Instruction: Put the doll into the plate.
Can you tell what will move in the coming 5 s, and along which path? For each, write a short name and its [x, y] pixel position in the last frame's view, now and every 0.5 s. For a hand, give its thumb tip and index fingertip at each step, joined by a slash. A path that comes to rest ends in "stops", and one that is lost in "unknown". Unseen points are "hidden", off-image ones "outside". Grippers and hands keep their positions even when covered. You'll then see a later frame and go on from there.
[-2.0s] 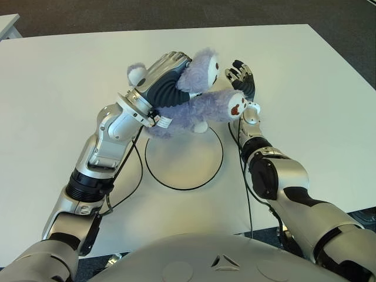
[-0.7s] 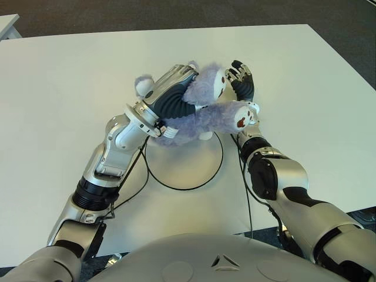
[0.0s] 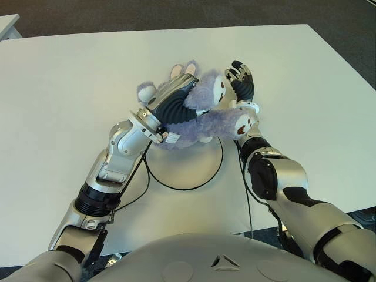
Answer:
purple plush rabbit doll: [190, 110] [190, 113] [192, 115] [191, 117] [190, 119] [189, 121] [191, 124] stops
left robot hand: [213, 107]/[208, 84] [213, 112]/[208, 90] [214, 116]/[210, 94] [214, 120]/[209, 99] [214, 126]/[209, 105] [214, 133]/[209, 111] [215, 140]/[211, 117] stops

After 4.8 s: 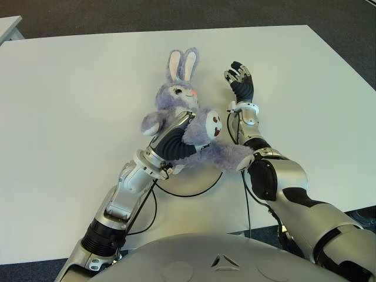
black-rimmed beige plate: [186, 160] [186, 160] [185, 160] [185, 161] [186, 162] [186, 163] [188, 166] stops
left robot hand: [213, 142]/[210, 119] [213, 142]/[212, 119] [213, 142]/[219, 123] [213, 142]/[223, 122] [213, 143]/[224, 109] [214, 144]/[224, 99] [216, 143]/[225, 99] [217, 141]/[226, 99] [217, 153]/[231, 105] [215, 154]/[233, 105] [214, 151]/[233, 104]

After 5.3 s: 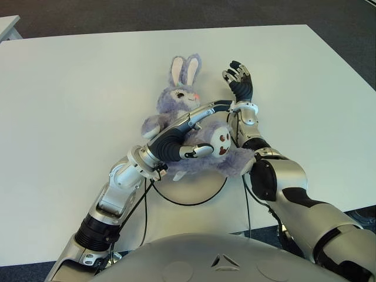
left robot hand: [213, 149]/[233, 103] [211, 148]/[229, 99] [203, 131]/[221, 85] [194, 114]/[213, 71] [179, 102]/[204, 57] [149, 105]/[187, 39] [143, 99]/[164, 26] [138, 93]/[140, 11] [134, 80]/[111, 0] [118, 69]/[93, 0] [116, 68]/[89, 0]

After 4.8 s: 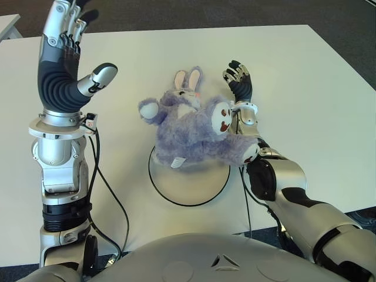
left robot hand: [116, 68]/[89, 0] [116, 68]/[88, 0] [116, 68]/[88, 0] [112, 60]/[99, 3] [105, 47]/[115, 3] [106, 44]/[115, 2] [104, 40]/[117, 4] [103, 37]/[118, 4] [106, 36]/[119, 6] [111, 36]/[120, 12] [111, 34]/[118, 16]

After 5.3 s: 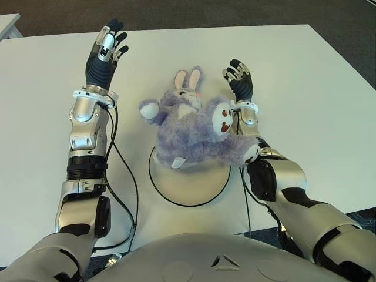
left robot hand: [110, 35]/[116, 19] [112, 34]/[117, 22] [114, 37]/[118, 29] [115, 41]/[120, 35] [116, 43]/[121, 39] [118, 46]/[121, 44] [120, 51]/[123, 49] [122, 54]/[125, 53] [124, 57]/[128, 57] [124, 59]/[128, 60] [124, 62]/[128, 62]

